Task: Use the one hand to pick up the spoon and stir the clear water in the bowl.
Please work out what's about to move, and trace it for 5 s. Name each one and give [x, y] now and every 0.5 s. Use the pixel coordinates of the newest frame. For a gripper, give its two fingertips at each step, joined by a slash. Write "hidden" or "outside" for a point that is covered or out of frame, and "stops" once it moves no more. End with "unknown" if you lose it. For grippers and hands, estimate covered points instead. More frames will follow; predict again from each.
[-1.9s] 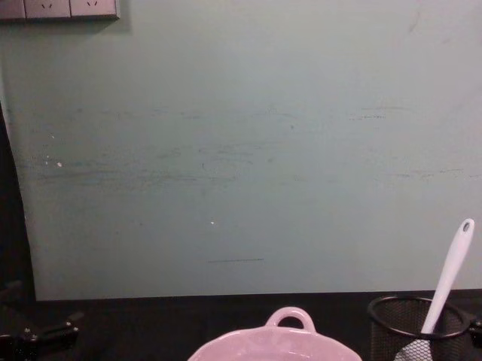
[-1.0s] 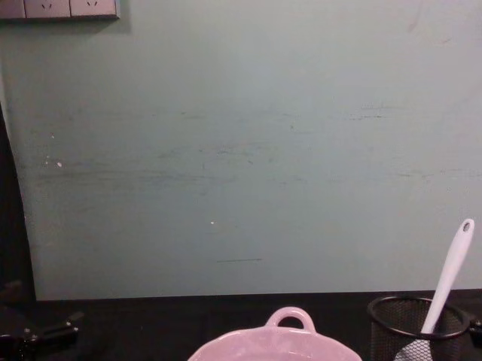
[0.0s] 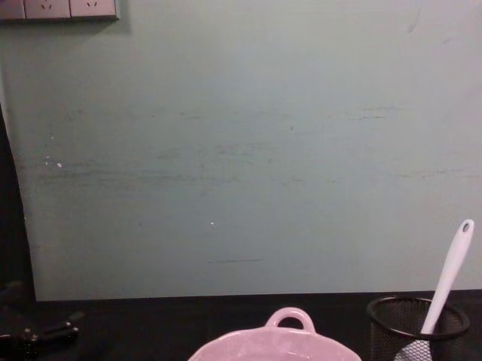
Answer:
white spatula spoon: [435, 310] [435, 310] [435, 310] [435, 310] [435, 310] [432, 298] [428, 284] [419, 239] [415, 208] [412, 205] [381, 210]
robot's right gripper: outside [461, 238]/outside [451, 214]/[475, 253] [447, 218]/[469, 256] [445, 224]/[466, 250] [450, 227]/[460, 238] [450, 210]/[454, 212] [418, 134]/[423, 135] [407, 107]/[412, 107] [409, 110]/[414, 110] [371, 102]/[376, 102]

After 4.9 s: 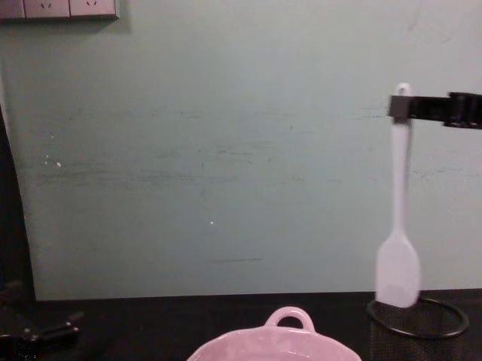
white spatula spoon: [400, 202] [308, 240] [252, 299] [239, 299] [239, 302] [240, 309] [235, 311] [255, 292] [289, 296] [296, 300] [291, 293]
robot's right gripper: [392, 106]/[397, 106] [293, 127]/[298, 126] [239, 209]/[244, 207] [220, 207]/[225, 206] [272, 201]/[276, 200] [284, 207]/[289, 205] [219, 215]/[224, 214] [242, 201]/[247, 200] [293, 204]/[298, 203] [260, 214]/[265, 213] [217, 206]/[222, 204]

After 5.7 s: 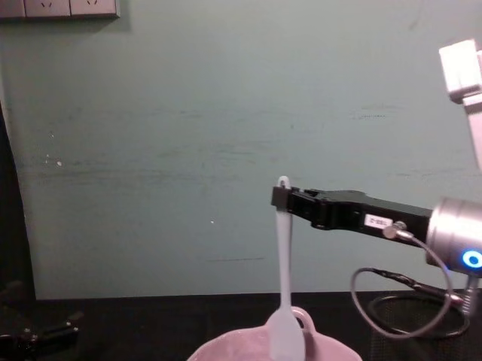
white spatula spoon: [285, 283] [281, 308] [247, 311] [249, 299] [288, 302] [278, 313] [268, 310] [281, 293] [280, 292] [257, 314] [255, 307]
robot's right gripper: [279, 196]/[283, 195] [278, 215]/[283, 213] [224, 211]/[229, 209] [238, 202]/[243, 201] [294, 208]/[299, 206] [272, 221]/[278, 219] [208, 215]/[213, 213] [235, 209]/[240, 207] [292, 195]/[297, 194] [248, 221]/[254, 219] [189, 220]/[195, 217]

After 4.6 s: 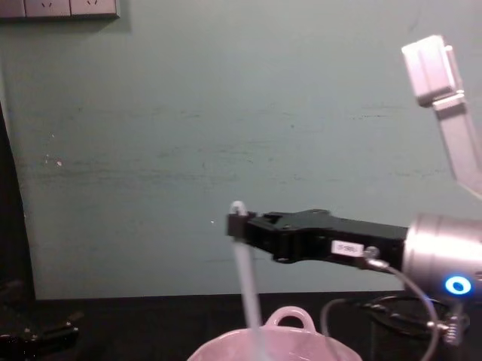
white spatula spoon: [252, 319] [256, 303] [267, 291] [293, 293] [256, 303] [232, 295] [254, 279] [295, 252] [363, 191] [411, 219] [428, 279]
robot's right gripper: [233, 223]/[239, 220] [192, 216]/[198, 213] [256, 199]/[261, 197] [284, 202]/[289, 200] [229, 208]/[234, 206] [199, 203]/[205, 201] [270, 190]/[275, 188] [274, 163]/[279, 162] [353, 82]/[358, 82] [411, 121]/[416, 121] [446, 185]/[451, 187]

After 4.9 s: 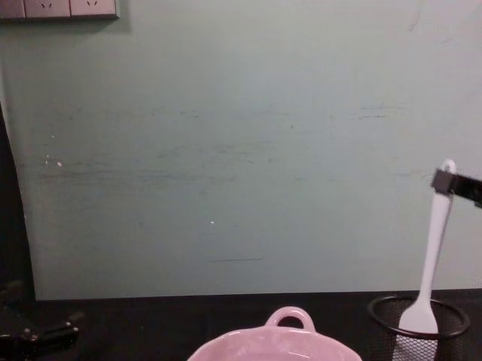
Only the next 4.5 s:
white spatula spoon: [427, 278] [431, 287] [427, 298] [430, 304] [433, 310] stops
robot's right gripper: [438, 178]/[443, 180] [461, 196]/[465, 199] [453, 210]/[457, 213] [449, 221]/[453, 224] [448, 222]/[463, 234] [450, 237]/outside outside outside [469, 320]/outside [469, 320]/outside

